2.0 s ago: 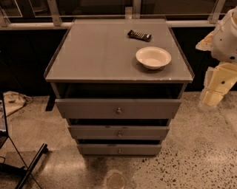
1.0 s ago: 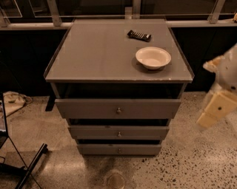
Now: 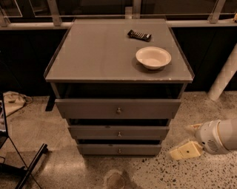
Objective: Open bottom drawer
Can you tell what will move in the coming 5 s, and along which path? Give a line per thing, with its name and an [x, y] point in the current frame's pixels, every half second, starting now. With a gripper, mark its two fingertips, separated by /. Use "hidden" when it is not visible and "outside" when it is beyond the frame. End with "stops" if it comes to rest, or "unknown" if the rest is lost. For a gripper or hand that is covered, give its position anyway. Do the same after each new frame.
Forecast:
robot gripper with yellow fingers: [169, 156]/[185, 128] [170, 152]/[181, 134] [172, 149]/[176, 140] [172, 147]/[172, 145] [169, 148]/[170, 146] [166, 150]/[168, 147] [162, 152]/[164, 150] [153, 159]/[155, 157] [150, 161]/[151, 159] [148, 161]/[149, 159] [143, 161]/[145, 159]

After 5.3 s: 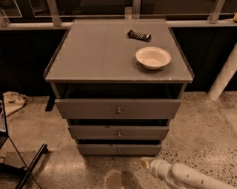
robot gripper with yellow fingers: [140, 160]/[142, 158] [141, 159]/[142, 157] [141, 157]/[143, 155] [140, 154]/[141, 152] [139, 151]/[141, 149] [139, 147]/[141, 146] [139, 144]/[141, 142] stops

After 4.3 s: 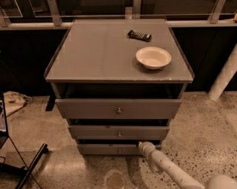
gray drawer with metal knob: [119, 142] [119, 142] [119, 143] [119, 144] [119, 146] [119, 148] [119, 149] [119, 149] [119, 151] [119, 154] [119, 156]
robot gripper with yellow fingers: [139, 144]/[140, 142] [139, 144]/[140, 142] [139, 144]/[141, 143] [140, 145]/[141, 143] [140, 147]/[141, 145] [140, 149]/[141, 148] [140, 150]/[141, 149] [141, 151]/[141, 149] [142, 153]/[143, 151] [143, 156]/[144, 154] [144, 159]/[145, 157]

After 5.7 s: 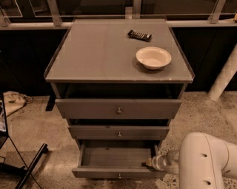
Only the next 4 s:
robot gripper with yellow fingers: [146, 164]/[146, 162] [146, 166]/[146, 164] [147, 169]/[147, 167] [147, 171]/[147, 169] [146, 171]/[146, 169] [145, 171]/[145, 169] [144, 170]/[144, 168] [142, 170]/[144, 168] [136, 170]/[144, 168]

